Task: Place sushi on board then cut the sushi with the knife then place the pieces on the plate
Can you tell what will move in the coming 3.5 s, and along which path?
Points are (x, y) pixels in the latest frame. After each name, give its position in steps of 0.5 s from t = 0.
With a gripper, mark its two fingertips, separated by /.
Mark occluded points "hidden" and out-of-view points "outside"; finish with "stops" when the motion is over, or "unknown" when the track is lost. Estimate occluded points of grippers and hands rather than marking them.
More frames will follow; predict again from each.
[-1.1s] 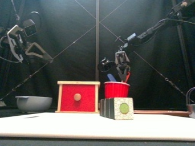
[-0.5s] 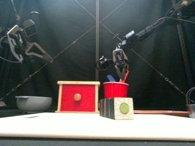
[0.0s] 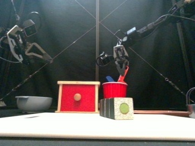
red plastic knife: (119, 85) (121, 77) (125, 66) (124, 51) (124, 42) (121, 46) (115, 57) (110, 66)
left gripper: (52, 61)/(51, 62) (52, 61)/(51, 62) (52, 61)/(51, 62) (54, 56)/(52, 58) (57, 47)/(57, 53) (65, 46)/(66, 55) (75, 54)/(75, 62) (84, 60)/(83, 67)
right gripper: (122, 76)/(124, 75) (125, 66)/(126, 66) (130, 56)/(132, 55) (134, 41)/(136, 40) (138, 33)/(140, 34) (138, 39)/(140, 40) (134, 49)/(136, 50) (130, 57)/(132, 58)

